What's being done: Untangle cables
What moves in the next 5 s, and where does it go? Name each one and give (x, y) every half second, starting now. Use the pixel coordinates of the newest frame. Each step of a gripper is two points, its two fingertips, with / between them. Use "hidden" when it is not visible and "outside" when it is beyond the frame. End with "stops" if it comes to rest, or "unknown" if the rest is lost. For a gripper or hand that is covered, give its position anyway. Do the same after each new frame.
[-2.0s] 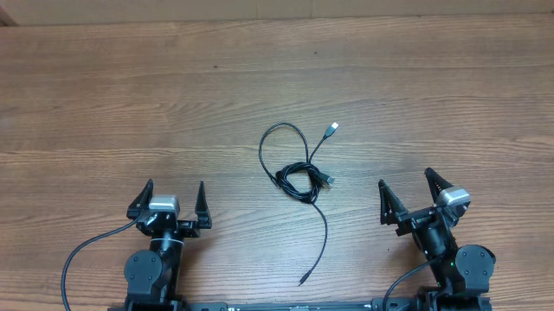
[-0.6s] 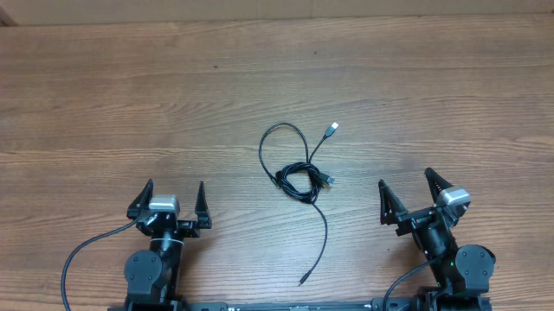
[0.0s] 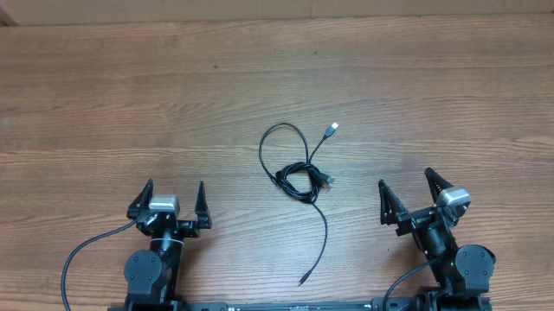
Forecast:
robot's left gripper: (155, 182)/(201, 183) (155, 182)/(201, 183) (155, 182)/(201, 183) (155, 182)/(201, 183) (155, 182)/(201, 183) (157, 181)/(203, 184) (155, 182)/(202, 186) (163, 183)/(209, 189) (181, 168)/(225, 179) (230, 186)/(258, 210) (224, 208)/(245, 197)

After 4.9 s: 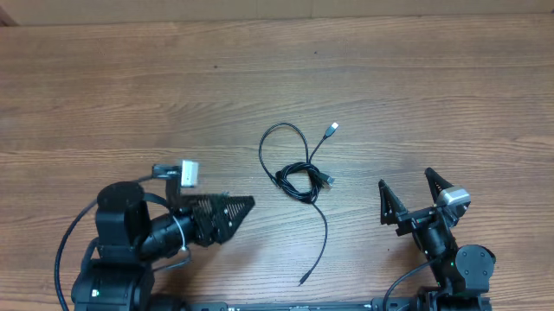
tangled black cable bundle: (299, 180) (299, 180) (299, 180) (299, 180) (299, 180) (299, 180) (299, 180) (299, 180) (301, 181) (299, 180) (293, 150)
robot's left gripper: (228, 199)/(251, 199) (215, 211)/(231, 192) (189, 209)/(209, 188) (169, 192)/(195, 175) (241, 176)/(273, 171) (259, 171)/(287, 166) (266, 180)/(294, 175) (272, 186)/(293, 180) (283, 195)/(295, 187) (282, 186)/(283, 185) (272, 149)/(273, 149)

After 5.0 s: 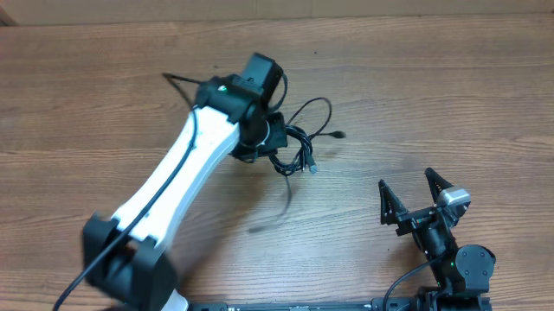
tangled black cable bundle: (293, 150) (271, 169) (274, 159) (300, 168) (326, 178) (343, 190) (354, 197) (353, 195) (351, 193) (337, 190) (314, 186)
robot's left gripper: (272, 149)/(273, 149) (248, 166)/(249, 166) (253, 153)/(254, 153) (287, 154)/(288, 154) (321, 171)/(322, 172) (344, 191)/(345, 192) (340, 190)/(340, 190) (336, 186)/(336, 186) (340, 184)/(340, 184) (304, 176)/(305, 176) (298, 177)/(298, 177)
robot's right gripper: (384, 182)/(426, 171) (384, 182)/(426, 171) (355, 218)/(366, 200) (355, 222)/(354, 218) (357, 217)/(354, 219) (356, 217)/(354, 219) (355, 217)/(355, 218) (357, 215)/(357, 215) (363, 205)/(364, 205) (373, 193)/(379, 192) (380, 196)/(388, 201)

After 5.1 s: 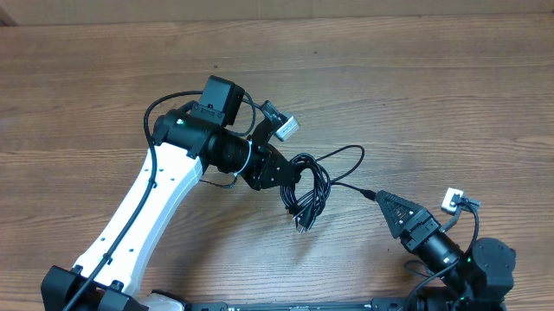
tangled black cable bundle: (310, 186) (313, 182) (317, 178) (318, 175) (317, 173) (311, 176) (310, 174) (311, 169) (310, 170) (313, 165) (312, 145)
robot's left gripper: (298, 177)/(298, 177) (307, 184)/(307, 184) (304, 169)/(304, 169) (307, 167)/(307, 167) (304, 164)/(304, 164) (297, 167)/(297, 167) (301, 166)/(301, 166) (311, 161)/(311, 161) (306, 173)/(306, 174) (313, 177)/(313, 178) (321, 141)/(321, 141)
robot's right gripper: (380, 196)/(388, 203) (362, 212)/(365, 212) (365, 206)/(370, 204) (369, 178)/(375, 178) (322, 183)/(325, 184) (314, 185)/(314, 185) (314, 181)/(314, 181) (309, 187)/(309, 187) (308, 178)/(308, 178) (314, 159)/(316, 160) (319, 149)/(326, 158)

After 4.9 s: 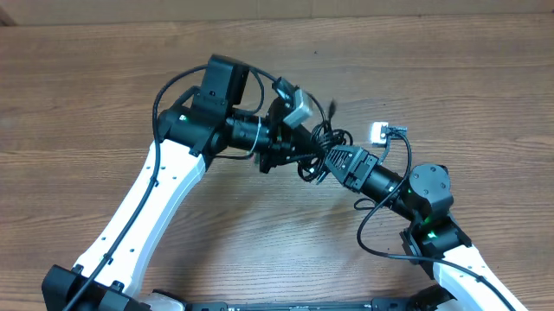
tangled black cable bundle: (324, 149) (266, 131) (252, 171) (245, 174) (240, 175) (243, 172) (251, 169) (267, 168) (287, 170) (295, 171) (302, 171)
robot's left gripper: (324, 149)/(324, 150) (270, 111)/(270, 111) (251, 148)/(251, 148) (237, 153)/(238, 153) (233, 151)/(234, 151) (234, 151)/(234, 151) (248, 156)/(248, 156) (273, 159)/(274, 159) (296, 159)/(296, 159) (297, 161)/(297, 161) (303, 166)/(304, 166)
robot's right gripper: (318, 147)/(323, 152) (323, 163)/(338, 186) (324, 168)/(340, 192) (324, 168)/(340, 192) (324, 168)/(340, 192) (324, 168)/(340, 192) (325, 162)/(341, 185) (318, 169)/(333, 191) (310, 191)/(318, 198) (307, 184)/(311, 188) (311, 177)/(312, 179)

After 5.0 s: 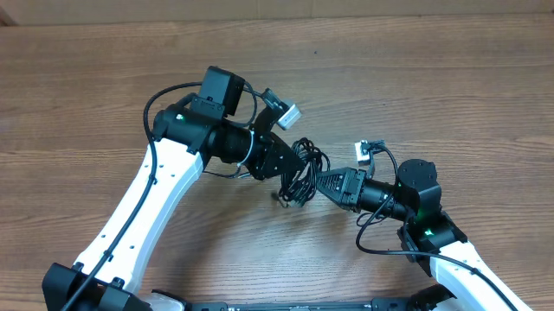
tangled black cable bundle: (302, 171) (293, 184) (283, 197) (281, 206) (280, 206) (281, 207) (280, 205) (275, 200) (266, 200) (264, 190) (261, 188)
robot's left gripper: (303, 166)/(304, 166) (302, 180)/(302, 180) (272, 162)/(284, 165) (252, 167)/(294, 170) (268, 184)/(301, 183) (286, 188)/(291, 187) (290, 186)/(290, 186) (281, 179)/(281, 178) (268, 179)/(268, 179) (250, 159)/(251, 158) (243, 173)/(243, 173)
robot's right gripper: (311, 177)/(312, 179) (319, 189)/(319, 189) (332, 190)/(332, 190) (334, 194)/(334, 194) (342, 210)/(345, 213) (343, 210)/(347, 215) (344, 210)/(350, 216) (341, 207)/(354, 221) (328, 204)/(345, 223) (300, 212)/(310, 229) (282, 213)/(290, 233)

